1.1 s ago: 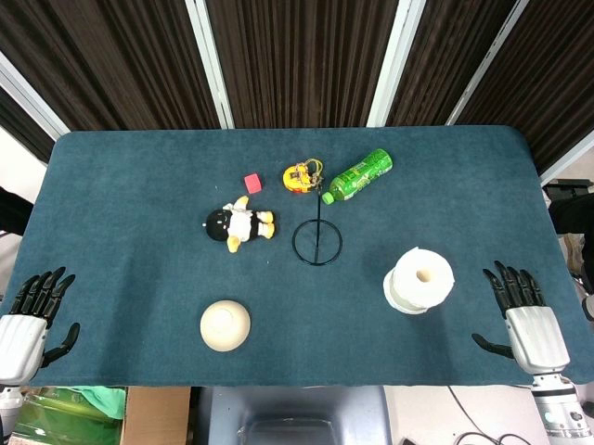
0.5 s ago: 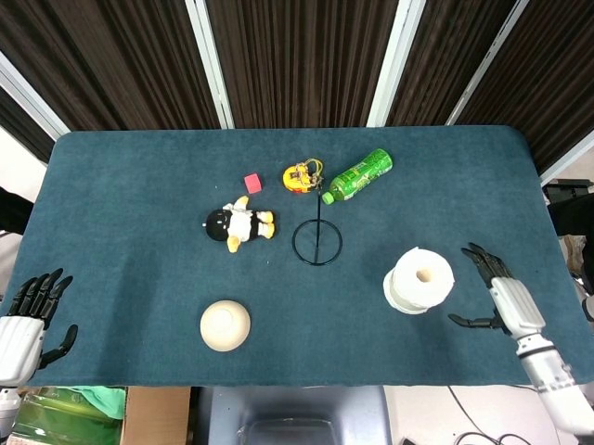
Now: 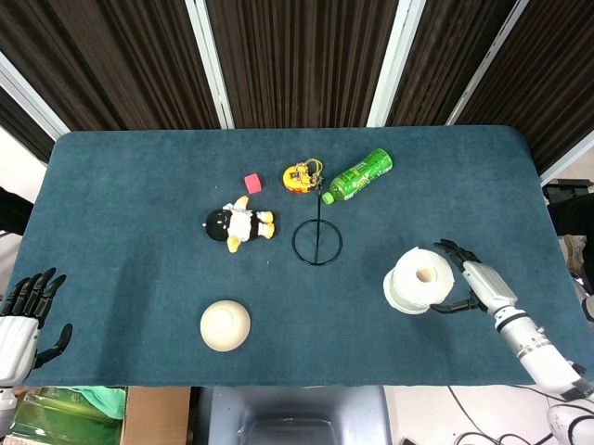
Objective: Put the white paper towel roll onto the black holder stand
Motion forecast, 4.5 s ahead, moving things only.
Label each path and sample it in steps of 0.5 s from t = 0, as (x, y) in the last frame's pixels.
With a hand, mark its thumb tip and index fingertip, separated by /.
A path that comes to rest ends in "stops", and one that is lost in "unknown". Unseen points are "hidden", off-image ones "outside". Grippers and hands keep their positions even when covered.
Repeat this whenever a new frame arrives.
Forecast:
white paper towel roll: (419, 281) (419, 280) (420, 275) (423, 231) (394, 179) (342, 171) (324, 177) (325, 193) (327, 233) (326, 232)
left robot hand: (69, 325)/(65, 276) (66, 325)/(61, 276) (66, 325)/(61, 276) (66, 325)/(61, 276) (66, 325)/(61, 276) (69, 324)/(65, 274) (75, 320)/(72, 271) (78, 319)/(76, 270) (77, 319)/(73, 270) (65, 320)/(57, 272)
right robot hand: (432, 306)/(435, 244) (419, 308)/(420, 248) (420, 296)/(421, 246) (426, 258)/(432, 196) (396, 205)/(405, 136) (337, 189)/(345, 128) (316, 193)/(324, 138) (317, 199)/(327, 141) (336, 213)/(347, 138) (394, 266)/(393, 189)

